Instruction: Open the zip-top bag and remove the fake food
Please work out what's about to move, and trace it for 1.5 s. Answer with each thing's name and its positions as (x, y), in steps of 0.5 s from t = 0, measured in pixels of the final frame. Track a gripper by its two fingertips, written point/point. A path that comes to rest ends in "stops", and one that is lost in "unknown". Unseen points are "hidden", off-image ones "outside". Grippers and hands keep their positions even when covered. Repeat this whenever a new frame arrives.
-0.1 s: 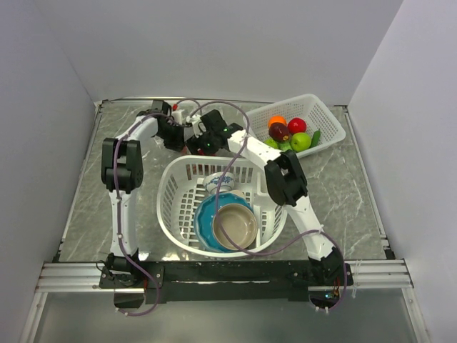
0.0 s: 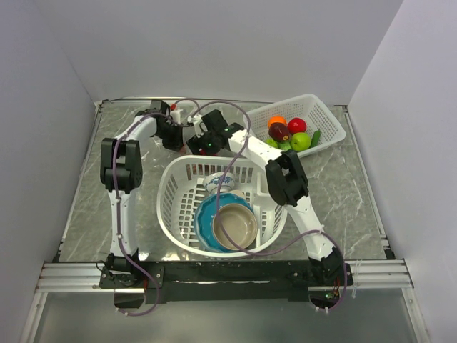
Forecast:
red fake apple: (201, 149) (247, 119) (276, 118) (282, 149)
robot's left gripper: (184, 153)/(184, 153) (172, 139)/(177, 138) (173, 114)/(192, 116) (156, 117)/(177, 119)
robot's right gripper: (197, 162)/(210, 151) (227, 113)/(244, 108) (267, 106)/(289, 110) (281, 103)/(304, 110)

